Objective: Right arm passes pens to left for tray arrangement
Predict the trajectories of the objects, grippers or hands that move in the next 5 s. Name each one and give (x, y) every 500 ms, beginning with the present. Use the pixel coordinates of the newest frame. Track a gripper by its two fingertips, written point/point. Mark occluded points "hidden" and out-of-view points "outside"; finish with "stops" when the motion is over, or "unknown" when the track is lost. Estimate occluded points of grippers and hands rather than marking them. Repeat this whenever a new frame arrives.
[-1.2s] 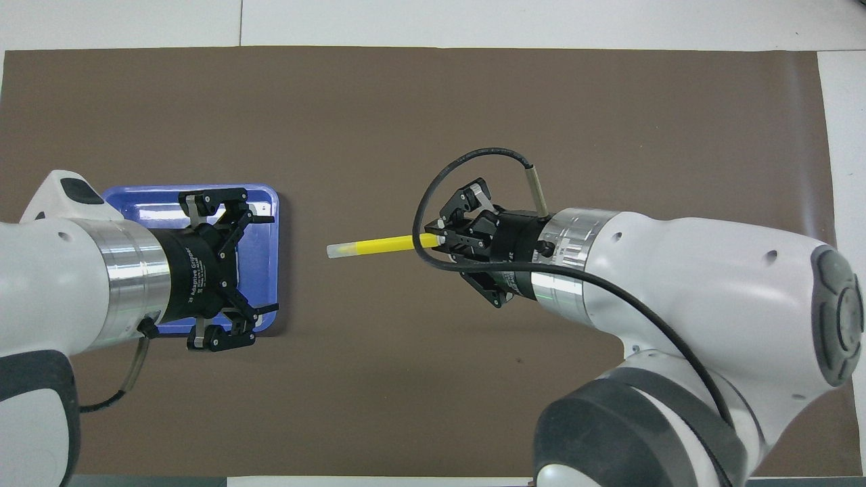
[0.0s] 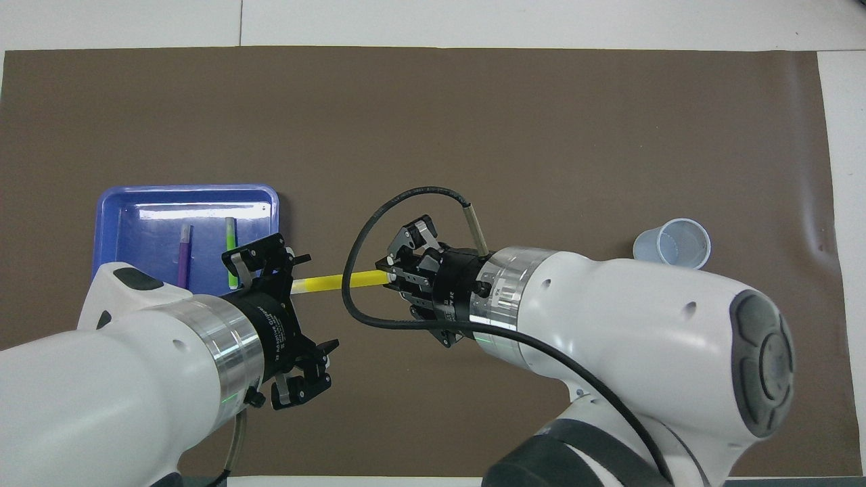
yellow pen: (337, 281) (322, 296) (317, 302) (317, 302) (317, 304) (312, 303) (273, 284) (192, 269) (131, 276) (126, 259) (132, 252)
robot's left gripper: (302, 261)/(328, 339) (309, 263)/(334, 337) (317, 273)/(334, 324) (316, 273)/(333, 322) (323, 293)/(328, 307) (314, 289)/(319, 303) (289, 275)/(293, 289) (196, 258)/(191, 270) (136, 268)/(127, 275) (137, 258)/(127, 260) (141, 254)/(131, 254)
robot's right gripper: (385, 279)/(380, 265) (368, 295)/(362, 282) (368, 295)/(362, 282) (368, 295)/(362, 282) (367, 293)/(361, 280) (374, 301)/(360, 268) (469, 281)/(429, 225) (590, 236)/(544, 193) (669, 220)/(610, 195) (759, 191)/(686, 178) (811, 199)/(731, 188)

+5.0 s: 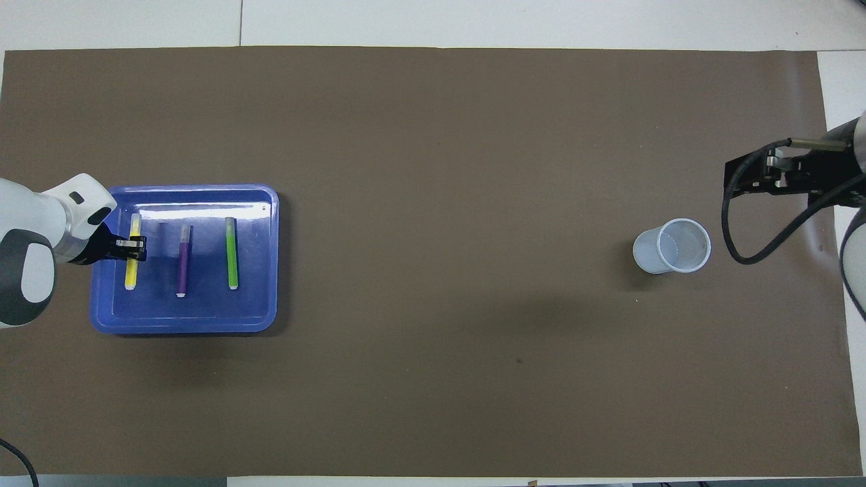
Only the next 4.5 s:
robot's left gripper: (141, 254)/(131, 254) (143, 259)/(134, 260) (154, 258)/(111, 261) (155, 257)/(107, 260) (149, 243)/(99, 246) (150, 237)/(100, 238) (174, 236)/(124, 234) (182, 255)/(117, 252) (133, 269)/(60, 273) (137, 252)/(63, 255)
robot's right gripper: (811, 200)/(732, 189) (821, 218)/(741, 206) (828, 220)/(750, 211) (825, 223)/(748, 214) (821, 209)/(745, 203) (824, 207)/(748, 204) (822, 208)/(746, 205) (817, 208)/(741, 206) stops

